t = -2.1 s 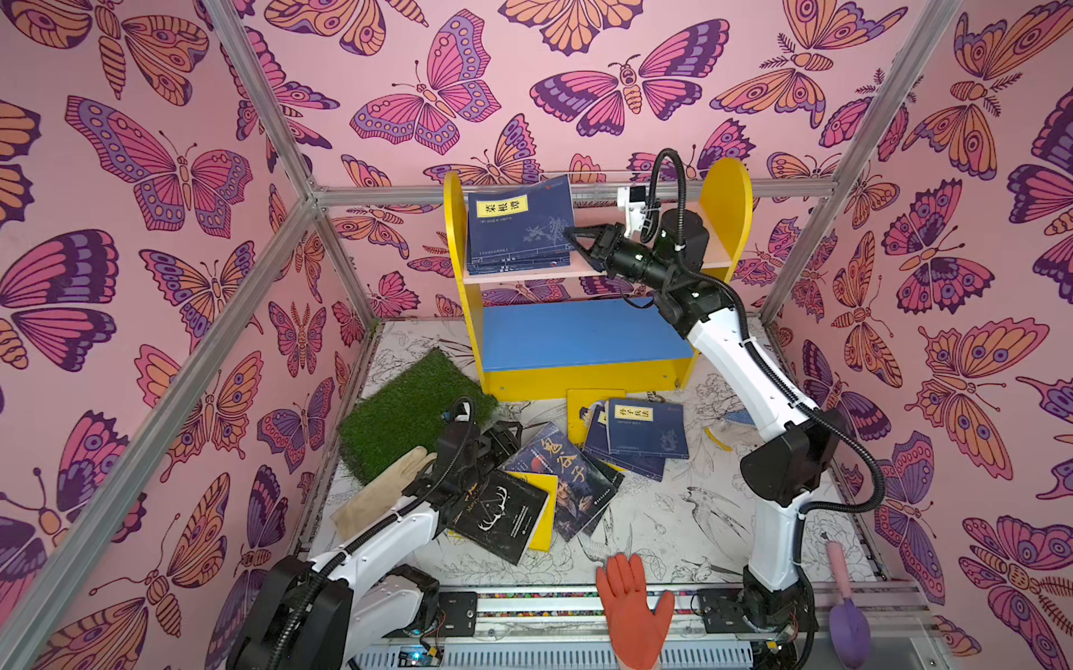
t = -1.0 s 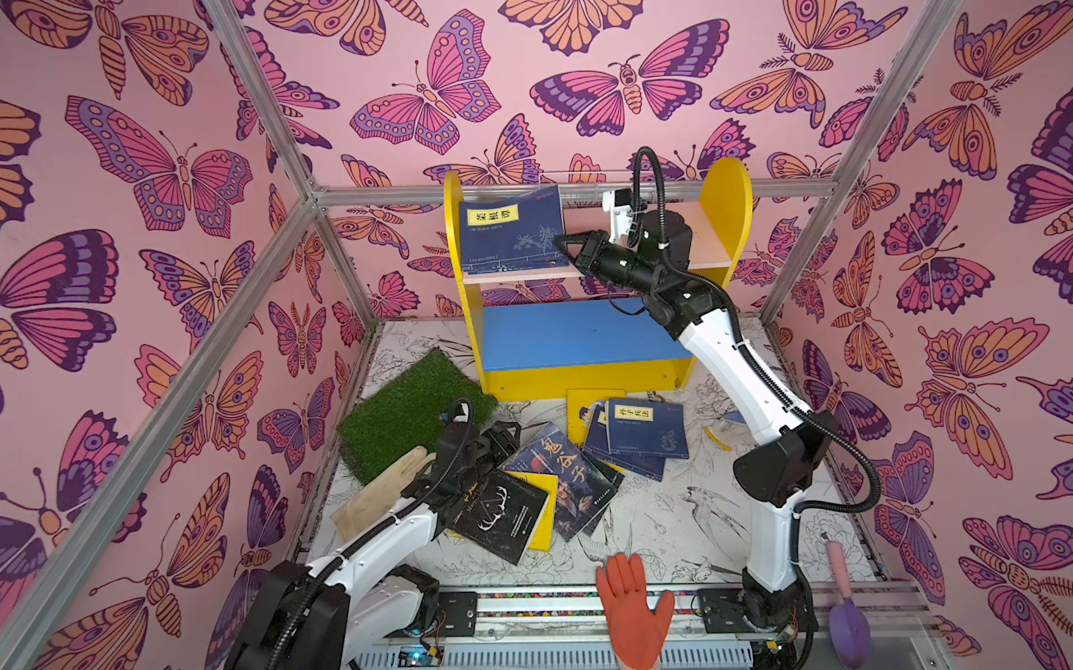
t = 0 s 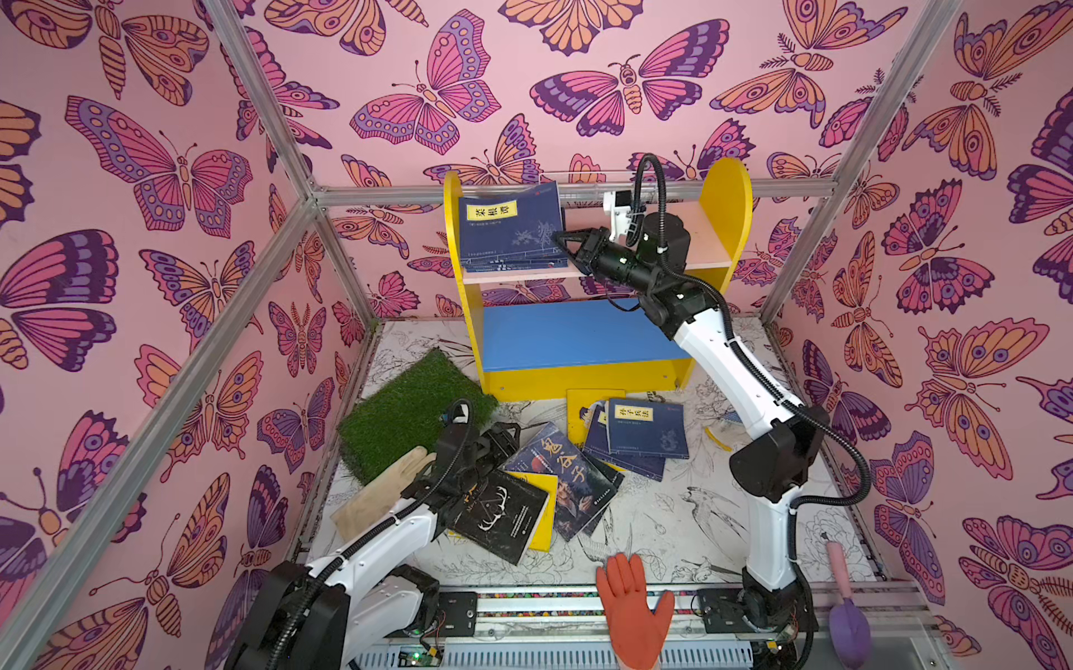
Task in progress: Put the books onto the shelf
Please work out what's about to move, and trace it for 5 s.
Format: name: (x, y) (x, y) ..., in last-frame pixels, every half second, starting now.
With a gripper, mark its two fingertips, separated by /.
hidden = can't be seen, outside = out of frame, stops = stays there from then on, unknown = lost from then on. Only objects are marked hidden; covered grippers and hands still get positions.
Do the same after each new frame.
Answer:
robot's left gripper: (499, 442)/(518, 426) (499, 442)/(518, 426) (499, 442)/(518, 426) (499, 443)/(518, 426) (499, 444)/(518, 427) (499, 444)/(518, 427) (499, 445)/(518, 428) (511, 441)/(534, 428) (584, 417)/(610, 415) (593, 433)/(620, 433) (588, 431)/(609, 429)
robot's right gripper: (553, 236)/(554, 237) (555, 236)/(556, 238) (560, 232)/(572, 242) (557, 237)/(576, 245) (568, 248)/(580, 251) (560, 246)/(568, 248) (553, 246)/(570, 249) (647, 306)/(671, 309) (681, 438)/(698, 452) (672, 444)/(687, 456) (655, 444)/(665, 451)

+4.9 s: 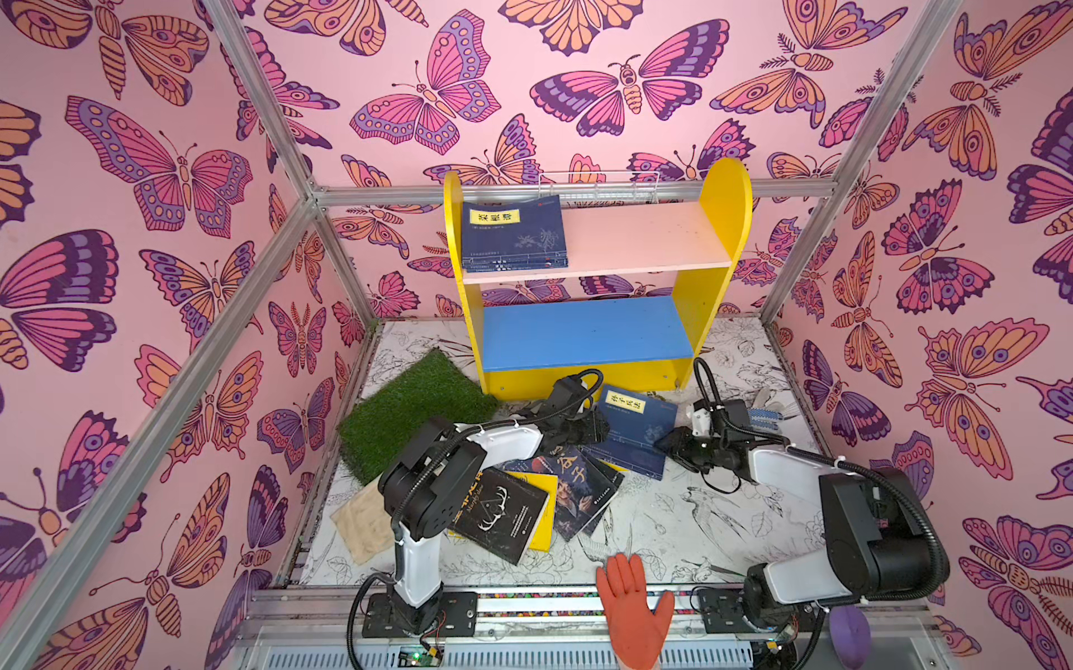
robot's left gripper: (587, 431)/(611, 429) (588, 431)/(600, 429) (591, 431)/(600, 430) (586, 430)/(602, 427) (585, 412)/(605, 406) (601, 416)/(607, 415) (602, 415)/(607, 415) (602, 415)/(607, 414) (597, 406)/(600, 405) stops
robot's right gripper: (655, 445)/(666, 453) (659, 437)/(664, 441) (663, 424)/(669, 429) (665, 433)/(676, 442) (668, 423)/(679, 434) (666, 409)/(674, 418) (667, 394)/(674, 401) (670, 409)/(681, 418) (669, 425)/(680, 436) (660, 437)/(668, 449) (657, 425)/(660, 435)

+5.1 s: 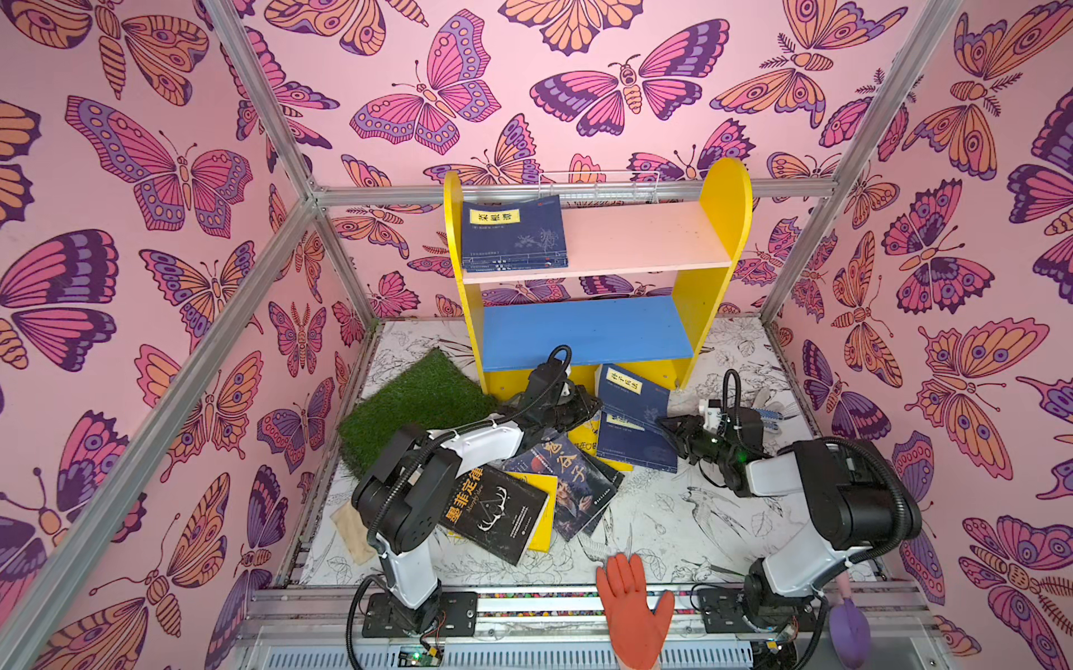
blue book with yellow label: (632, 399) (630, 394) (601, 328) (572, 262) (544, 210) (523, 214) (513, 219) stops
robot's left gripper: (600, 405)/(603, 403) (590, 406)/(593, 404) (534, 417)/(551, 403) (527, 436)/(545, 421) (524, 440)/(542, 425) stops
robot's right gripper: (656, 422)/(659, 430) (662, 412)/(662, 414) (678, 379)/(678, 379) (639, 246)/(639, 247) (581, 228)/(582, 229) (562, 226)/(563, 227) (553, 232)/(553, 233) (545, 234)/(553, 239) (540, 236)/(558, 240) (534, 242)/(559, 241) (528, 248)/(561, 242)

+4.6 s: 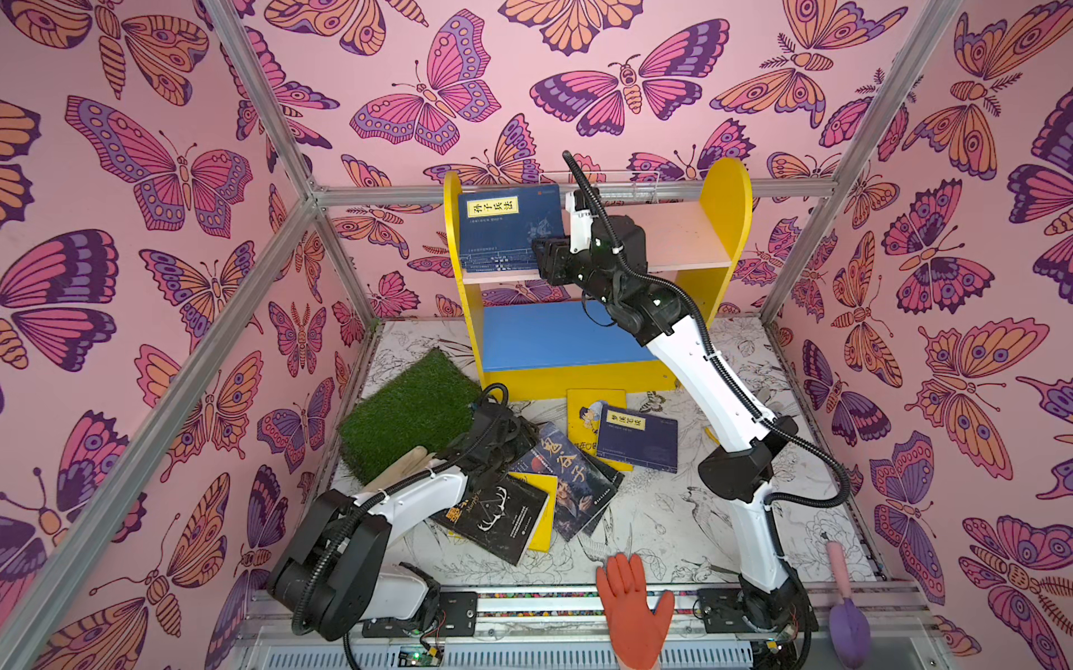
robot's left gripper: (517, 443)/(537, 428) (517, 444)/(537, 428) (517, 444)/(536, 428) (517, 445)/(536, 429) (517, 445)/(536, 429) (517, 445)/(536, 429) (517, 446)/(536, 430) (517, 446)/(536, 430) (516, 445)/(536, 429) (557, 420)/(583, 413) (587, 430)/(615, 428)
robot's right gripper: (534, 243)/(560, 241) (527, 250)/(562, 242) (526, 252)/(567, 240) (526, 253)/(568, 234) (563, 265)/(598, 250) (549, 260)/(579, 246) (551, 256)/(565, 249) (552, 257)/(564, 252) (556, 265)/(583, 254) (654, 349)/(685, 348) (666, 455)/(690, 467)

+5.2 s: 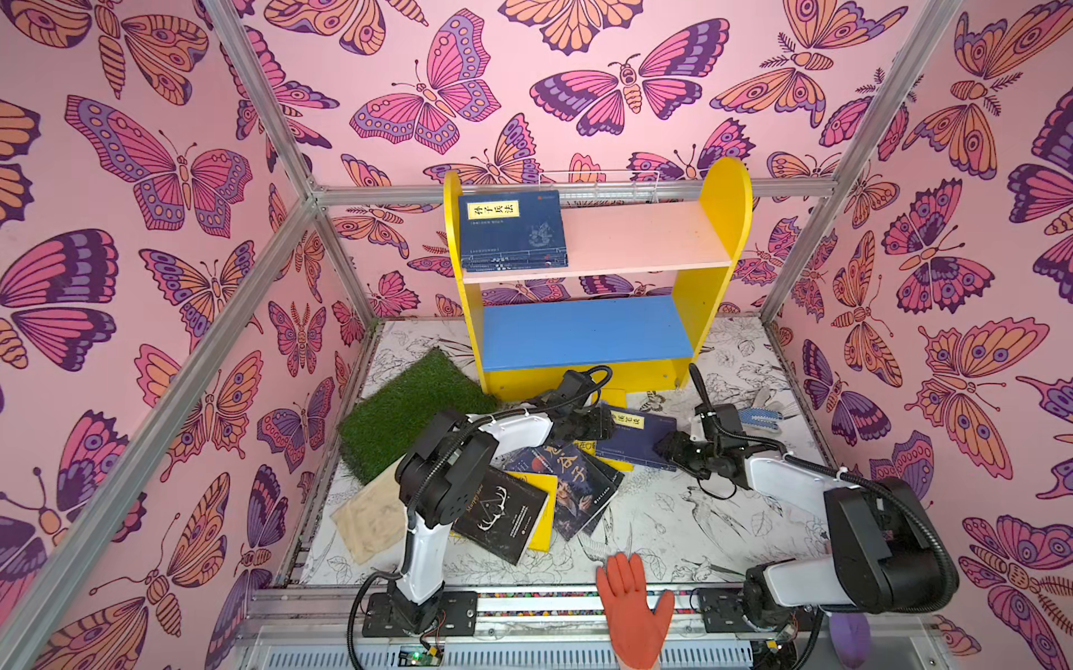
indigo book with yellow label: (635, 437) (629, 432) (609, 420) (603, 394) (599, 380) (597, 379) (589, 344) (556, 221) (530, 208) (519, 212) (514, 214)
robot's left gripper: (592, 431)/(617, 429) (598, 430)/(600, 430) (580, 417)/(583, 416) (569, 398)/(571, 398) (563, 383)/(565, 383) (558, 387)/(562, 385) (491, 416)/(511, 394) (483, 447)/(505, 423) stops
robot's right gripper: (654, 449)/(674, 460) (648, 441)/(663, 453) (654, 423)/(667, 435) (647, 397)/(653, 408) (633, 399)/(637, 407) (633, 393)/(634, 394) (636, 363)/(636, 363) (608, 233)/(609, 233) (569, 224)/(570, 225) (560, 225)/(561, 227) (553, 231)/(554, 232)

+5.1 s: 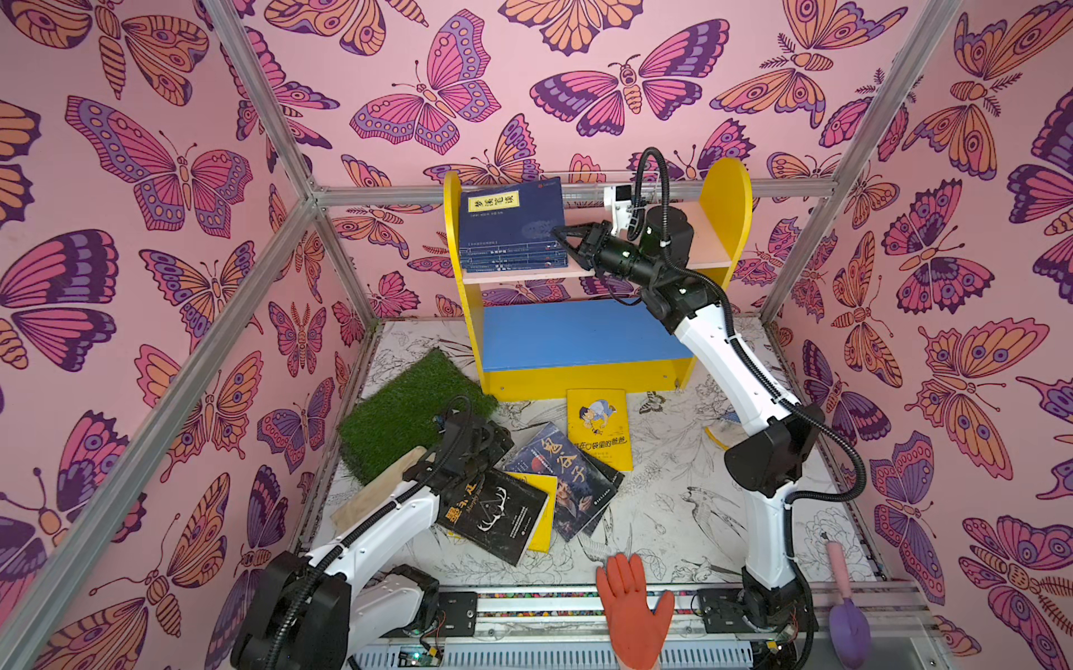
robot's left gripper: (484, 455)/(507, 431) (495, 413)/(521, 394) (516, 323)/(539, 308) (515, 294)/(532, 282) (510, 278)/(523, 269) (506, 272)/(517, 264) (507, 270)/(518, 262) (507, 268)/(520, 260) (467, 376)/(487, 367) (502, 443)/(529, 440) (518, 466)/(547, 466)
robot's right gripper: (553, 231)/(553, 232) (548, 229)/(554, 235) (550, 230)/(562, 235) (550, 231)/(562, 236) (550, 232)/(562, 237) (550, 242)/(564, 247) (557, 253)/(576, 255) (562, 260)/(582, 259) (614, 366)/(633, 364) (607, 476)/(627, 468) (606, 515)/(625, 506)

